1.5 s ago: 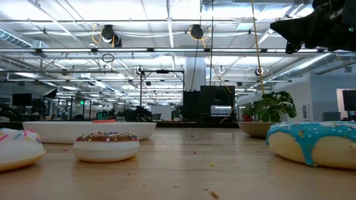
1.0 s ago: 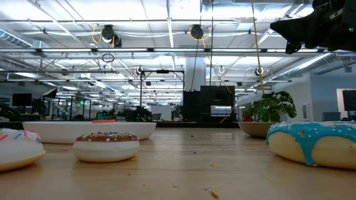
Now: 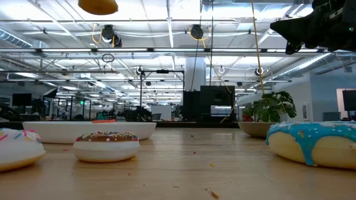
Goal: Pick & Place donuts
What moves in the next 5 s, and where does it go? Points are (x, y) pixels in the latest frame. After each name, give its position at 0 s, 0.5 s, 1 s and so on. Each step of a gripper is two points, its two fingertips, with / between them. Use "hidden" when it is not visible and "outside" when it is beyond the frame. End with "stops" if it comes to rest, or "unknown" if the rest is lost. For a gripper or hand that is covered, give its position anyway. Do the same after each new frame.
small blue-frosted donut: (98, 3) (91, 32) (85, 60) (75, 87) (65, 101) (70, 109) (67, 123) (66, 127) stops
robot's left gripper: (111, 17)/(100, 0) (115, 24)/(104, 11) (108, 71)/(96, 64) (87, 93)/(76, 88) (74, 111)/(65, 108) (84, 115)/(75, 114) (78, 131)/(66, 134) (75, 133)/(63, 135) (77, 132)/(60, 135) (83, 120)/(62, 122) (91, 88)/(73, 83)

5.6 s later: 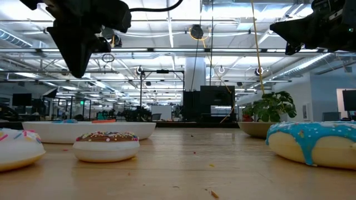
robot's left gripper: (79, 81)/(78, 80) (79, 52)/(79, 52) (63, 25)/(62, 25) (57, 27)/(56, 27) (72, 17)/(72, 17) outside outside outside outside (57, 30)/outside (58, 87)/outside

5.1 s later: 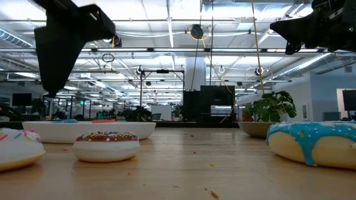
white-frosted donut with sprinkles: (7, 149) (7, 149) (6, 149) (3, 150) (3, 147) (9, 130) (33, 61) hidden hidden hidden hidden
robot's left gripper: (57, 96)/outside (57, 128)/outside (57, 150)/outside (39, 153)/outside (33, 165)/outside (43, 140)/outside (61, 84)/outside outside outside outside outside

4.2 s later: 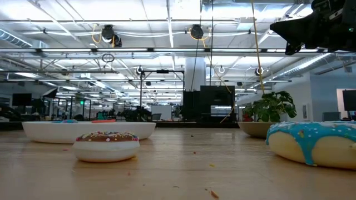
white-frosted donut with sprinkles: hidden hidden hidden (119, 13) (124, 77) (130, 109) (129, 122) (126, 127) stops
robot's left gripper: outside outside outside (131, 27)/(121, 16) (135, 86)/(124, 81) (139, 113)/(132, 113) (138, 125)/(132, 126) (135, 130)/(129, 132) (137, 130)/(130, 132) stops

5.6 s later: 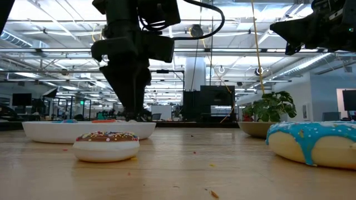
robot's left gripper: (141, 113)/(133, 113) (133, 114)/(133, 114) (123, 105)/(122, 105) (141, 26)/(141, 25) (130, 3)/(129, 2) (120, 11)/(119, 10) outside outside outside (164, 14)/outside (166, 65)/(121, 26)

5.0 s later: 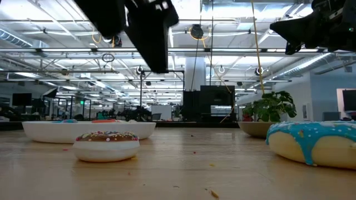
chocolate-frosted donut with sprinkles: (106, 147) (106, 147) (106, 147) (106, 147) (108, 141) (111, 135) (113, 129) (121, 80) (130, 30) (133, 0) (131, 0)
robot's left gripper: (165, 70)/(118, 33) (150, 108)/(88, 100) (145, 143)/(82, 160) (135, 144)/(71, 162) (136, 144)/(76, 163) (133, 145)/(85, 160) (127, 137)/(102, 143) (145, 44)/(127, 32) (144, 9)/outside (125, 21)/(106, 6) outside

